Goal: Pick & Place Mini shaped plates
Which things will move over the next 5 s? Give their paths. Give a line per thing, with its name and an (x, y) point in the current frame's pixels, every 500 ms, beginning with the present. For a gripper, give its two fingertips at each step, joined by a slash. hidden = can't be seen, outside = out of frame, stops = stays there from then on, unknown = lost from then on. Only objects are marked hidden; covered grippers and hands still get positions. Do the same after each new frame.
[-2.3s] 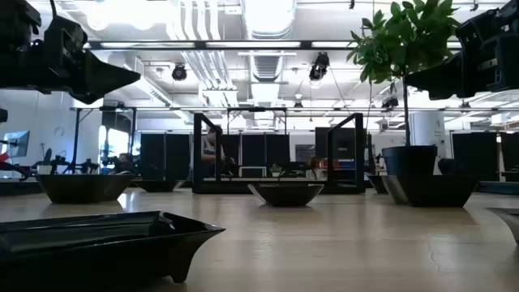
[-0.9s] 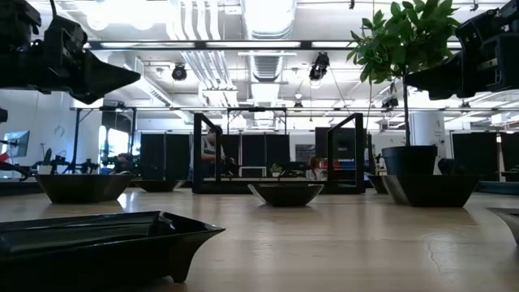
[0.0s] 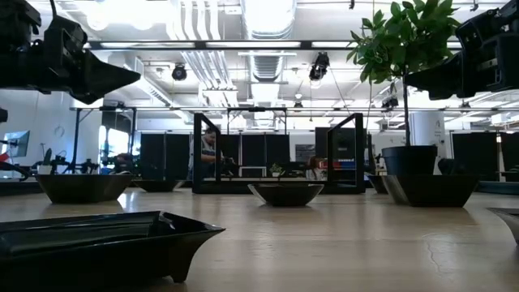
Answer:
robot's right gripper: (403, 82)/(403, 82) (403, 81)/(402, 81) (403, 81)/(402, 81) (400, 64)/(400, 64) (400, 90)/(400, 90) (419, 128)/(419, 128) (425, 141)/(426, 141) (424, 145)/(431, 146) (421, 160)/(429, 160) (419, 173)/(427, 173) (417, 181)/(424, 181)

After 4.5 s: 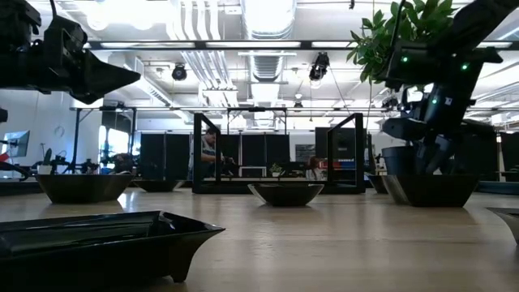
small black square dish: (388, 184) (388, 184) (387, 182) (384, 173) (386, 156) (387, 139) (380, 121) (365, 100) (344, 79) (308, 90) (286, 107)
robot's right gripper: (419, 173)/(427, 173) (417, 181)/(424, 181) (419, 178)/(419, 178) (409, 161)/(409, 161) (418, 143)/(418, 143) (407, 125)/(407, 125) (419, 117)/(419, 117) (401, 84)/(401, 84) (361, 74)/(361, 74) (313, 75)/(313, 75) (301, 103)/(301, 103)

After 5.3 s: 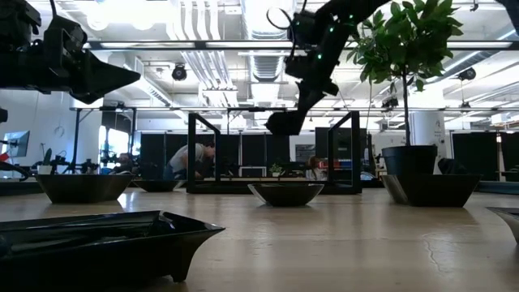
small black square dish: (285, 123) (292, 156) (292, 152) (292, 147) (298, 158) (301, 168) (305, 171) (307, 173) (309, 176) (308, 179) (308, 180)
black tray with tall handles: (274, 162) (274, 162) (278, 162) (282, 162) stops
robot's right gripper: (299, 117)/(299, 117) (303, 147)/(303, 147) (309, 157)/(309, 157) (301, 137)/(301, 137) (303, 150)/(303, 150) (306, 159)/(306, 159) (311, 164)/(311, 164) (313, 164)/(313, 164) (313, 164)/(313, 163) (307, 151)/(308, 150) (291, 115)/(291, 115)

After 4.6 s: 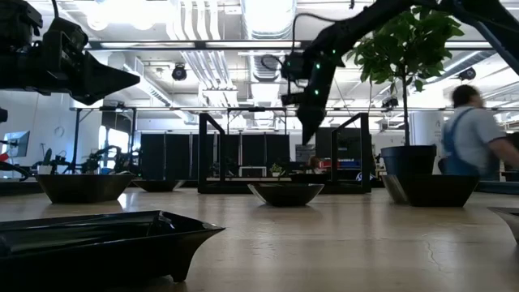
robot's left gripper: (138, 87)/(138, 87) (138, 87)/(138, 87) (138, 87)/(138, 87) (134, 95)/(134, 95) (132, 112)/(132, 112) (143, 107)/(144, 107) (138, 132)/(144, 131) (137, 157)/(143, 158) (137, 175)/(143, 176) (140, 183)/(146, 184) (145, 180)/(145, 180)
robot's right gripper: (303, 144)/(303, 143) (289, 111)/(289, 111) (281, 89)/(281, 89) (279, 70)/(279, 70) (278, 66)/(278, 66) (282, 47)/(282, 47) (286, 38)/(286, 38) stops

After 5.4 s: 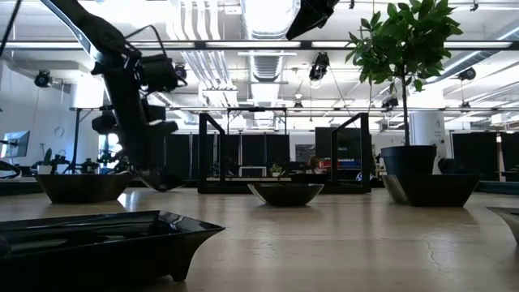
small shallow black dish: (161, 180) (159, 139) (189, 106) (229, 103) (257, 131) (262, 152) (259, 161) (256, 170) (254, 177) (253, 180) (253, 182)
robot's left gripper: (145, 163)/(145, 163) (147, 125)/(147, 125) (172, 89)/(172, 89) (219, 93)/(219, 93) (246, 128)/(246, 128) (253, 148)/(253, 148) (253, 162)/(253, 162) (246, 165)/(246, 165) (245, 165)/(245, 165) (243, 164)/(244, 165) (247, 150)/(248, 151)
robot's right gripper: (287, 38)/(288, 38) (292, 29)/(292, 30) (294, 28)/(294, 29) stops

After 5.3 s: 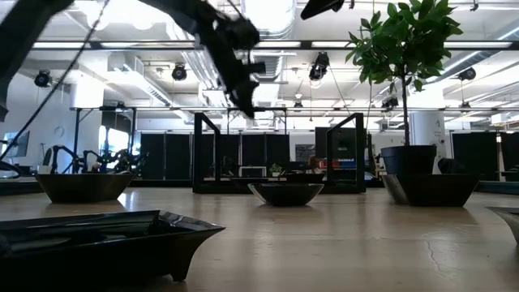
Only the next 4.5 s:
robot's left gripper: (249, 112)/(250, 113) (224, 58)/(224, 58) (188, 40)/(187, 39) (186, 39)/(185, 39) (189, 37)/(187, 36) (190, 39)/(189, 39) (190, 39)/(189, 39) (190, 39)/(189, 39) (189, 43)/(188, 42) (188, 48)/(187, 48)
robot's right gripper: (302, 18)/(302, 19) (312, 25)/(312, 26) (329, 25)/(328, 27) (381, 38)/(378, 41) (426, 66)/(422, 70) (458, 94)/(453, 98) outside outside outside outside

